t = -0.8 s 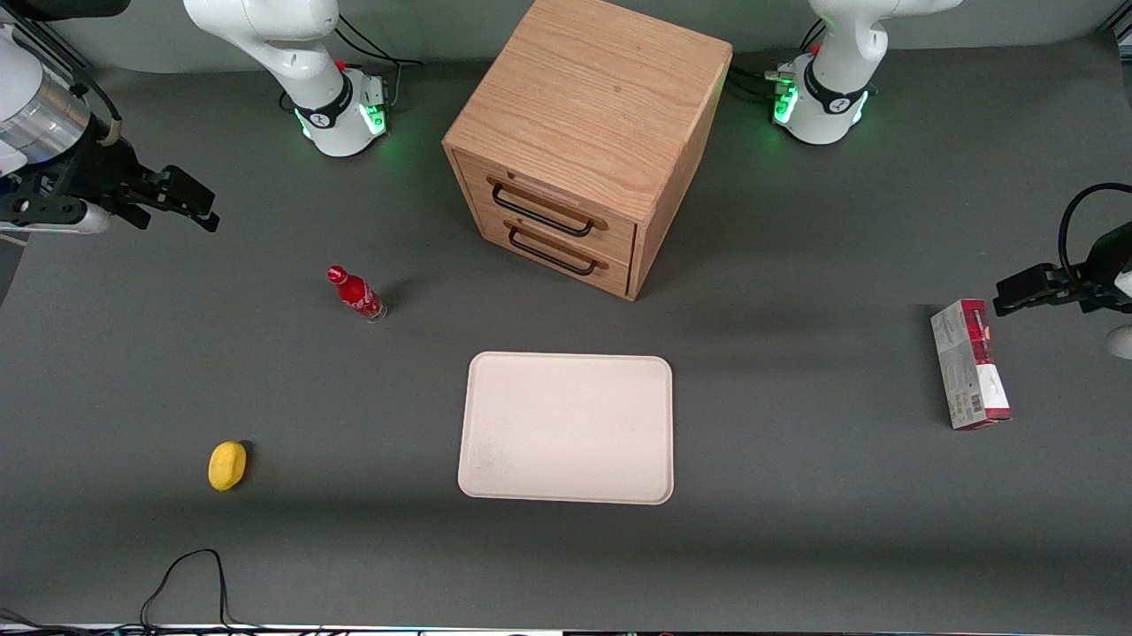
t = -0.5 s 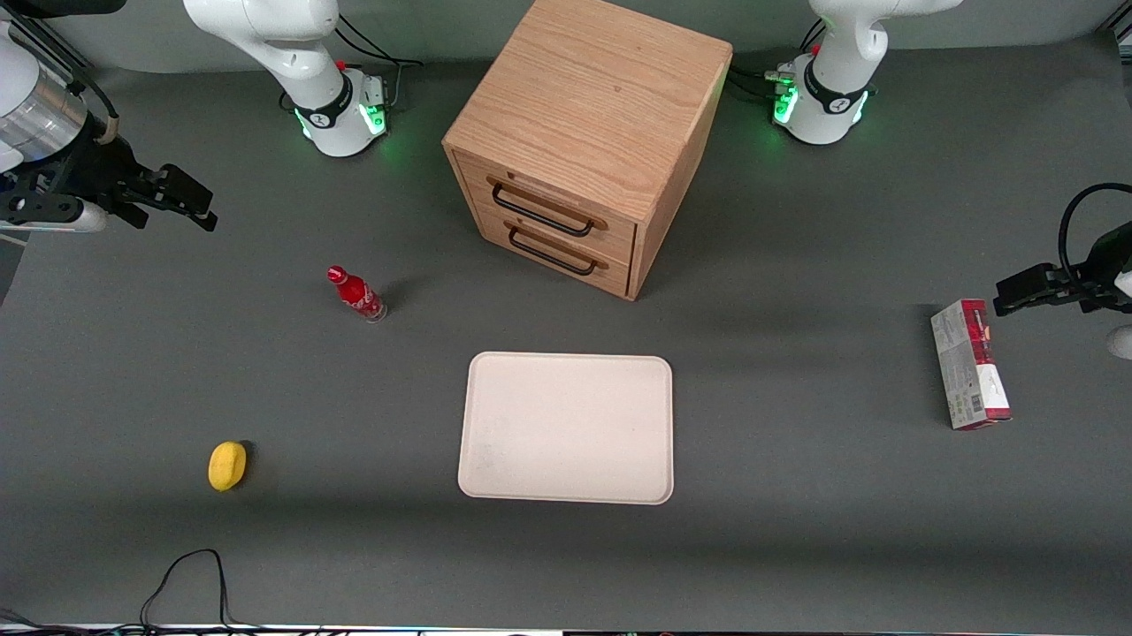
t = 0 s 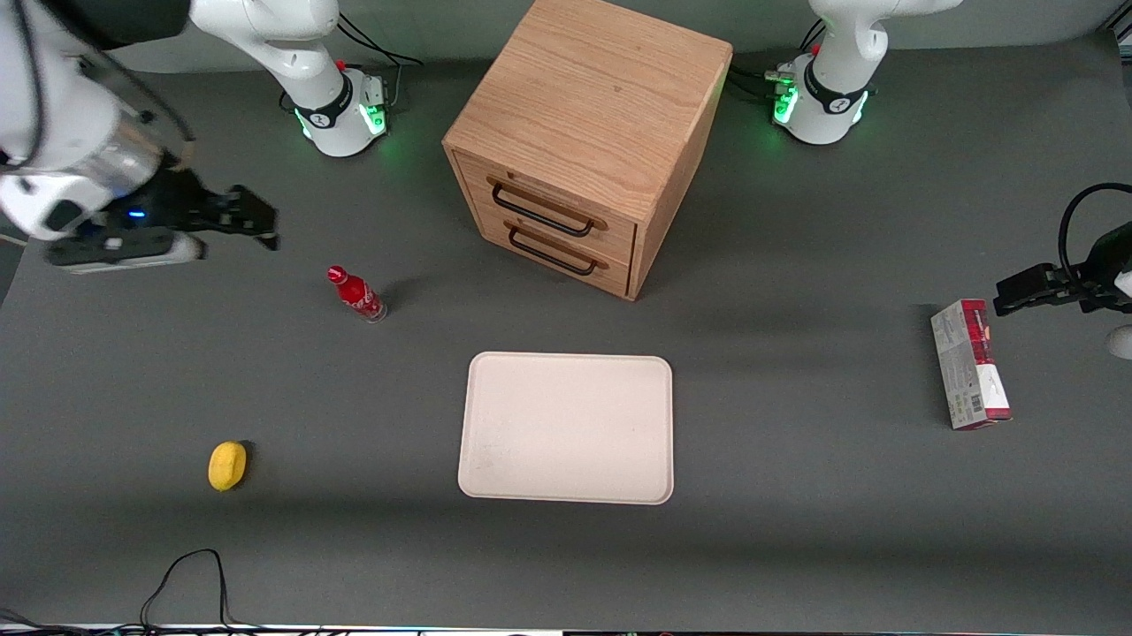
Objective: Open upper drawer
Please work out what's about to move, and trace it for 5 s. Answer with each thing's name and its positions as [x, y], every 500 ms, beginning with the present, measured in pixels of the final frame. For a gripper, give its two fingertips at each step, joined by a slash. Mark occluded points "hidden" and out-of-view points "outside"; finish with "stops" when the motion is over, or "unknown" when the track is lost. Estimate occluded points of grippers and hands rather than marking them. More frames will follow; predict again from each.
upper wooden drawer with black handle: [578, 140] [578, 140] [578, 140] [578, 140] [578, 140] [578, 140] [572, 151] [558, 177] [532, 226] [509, 269] [506, 274]
gripper: [208, 253]/[275, 245] [385, 225]/[445, 190] [485, 206]/[522, 150] [496, 231]/[522, 175] [509, 249]/[534, 198] [513, 257]/[537, 207] [514, 271]/[537, 222] [500, 313]/[525, 264] [453, 364]/[481, 313] [413, 412]/[444, 362] [375, 441]/[413, 388]

